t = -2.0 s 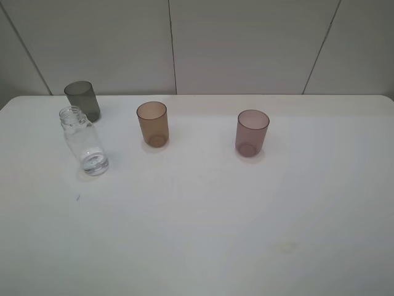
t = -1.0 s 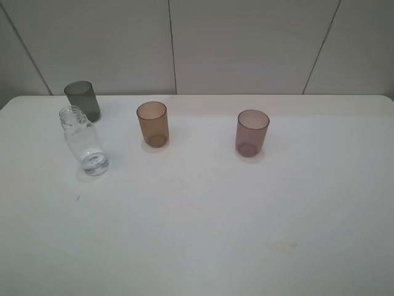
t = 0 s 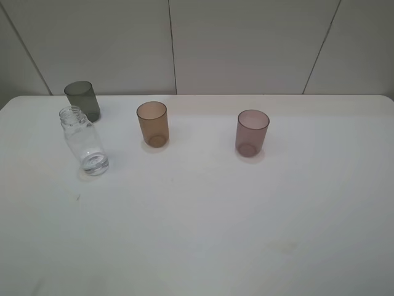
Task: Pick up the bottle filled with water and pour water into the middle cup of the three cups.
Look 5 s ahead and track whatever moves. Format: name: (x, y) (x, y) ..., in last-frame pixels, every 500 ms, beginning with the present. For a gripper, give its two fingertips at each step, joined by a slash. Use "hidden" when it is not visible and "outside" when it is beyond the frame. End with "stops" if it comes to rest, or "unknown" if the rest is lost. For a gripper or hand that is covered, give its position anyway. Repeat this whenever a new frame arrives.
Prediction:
black robot gripper: outside outside (46, 141)/(87, 152) (51, 140)/(91, 148) (60, 140)/(98, 146) (69, 139)/(105, 145) (73, 136)/(109, 142) (77, 134)/(112, 139) (81, 134)/(116, 141) (84, 135)/(111, 140) (85, 135)/(112, 140)

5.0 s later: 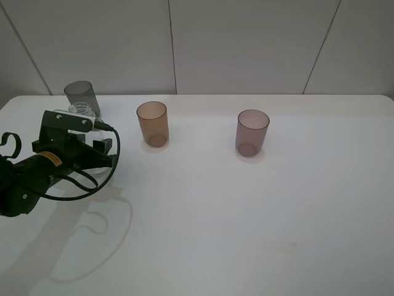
clear plastic bottle: (90, 139) (80, 114) (91, 99) (99, 92) (95, 98) (95, 101) (98, 103) (97, 107) (99, 101) (97, 96) (101, 94)
black robot gripper: (85, 135)/(112, 140) (75, 112)/(104, 119) (83, 94)/(109, 104) (92, 84)/(112, 98) (91, 86)/(107, 104) (94, 88)/(106, 108) (99, 89)/(107, 110) (99, 93)/(104, 116) (102, 88)/(106, 111) (102, 84)/(102, 108) (106, 82)/(105, 106)

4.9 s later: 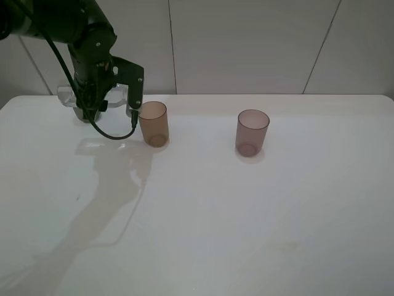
clear plastic bottle: (100, 95) (103, 93) (105, 89) (103, 84) (103, 80) (105, 78) (106, 76) (106, 74) stops
black robot gripper: (105, 83)/(105, 107) (109, 81)/(107, 105) (112, 79)/(107, 102) (111, 74)/(105, 98) (111, 71)/(104, 95) (113, 70)/(104, 93) (115, 68)/(105, 91) (115, 66)/(104, 88) stops

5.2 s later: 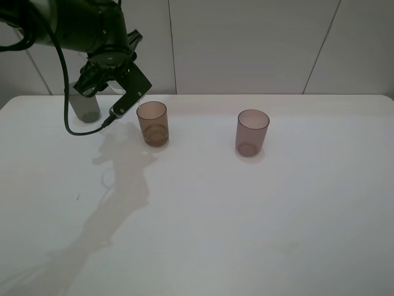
clear plastic bottle: (106, 72) (114, 79) (126, 73) (109, 91) (103, 109) (102, 121) (102, 133) (100, 136) stops
black robot gripper: (118, 67)/(103, 88) (121, 72)/(113, 95) (124, 61)/(141, 79) (101, 86)/(126, 93) (94, 106)/(120, 112) (94, 119)/(122, 127) (96, 129)/(125, 138) (93, 130)/(127, 139) (91, 128)/(128, 137) (77, 103)/(117, 113) (57, 64)/(98, 76)

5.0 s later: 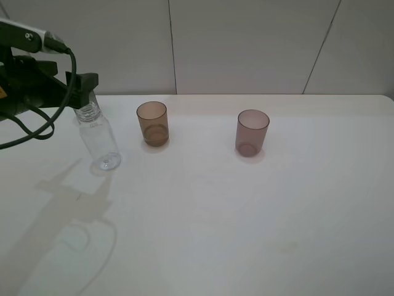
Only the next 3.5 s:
black robot gripper: (57, 64)/(98, 76) (9, 77)/(33, 90) outside outside outside outside outside outside

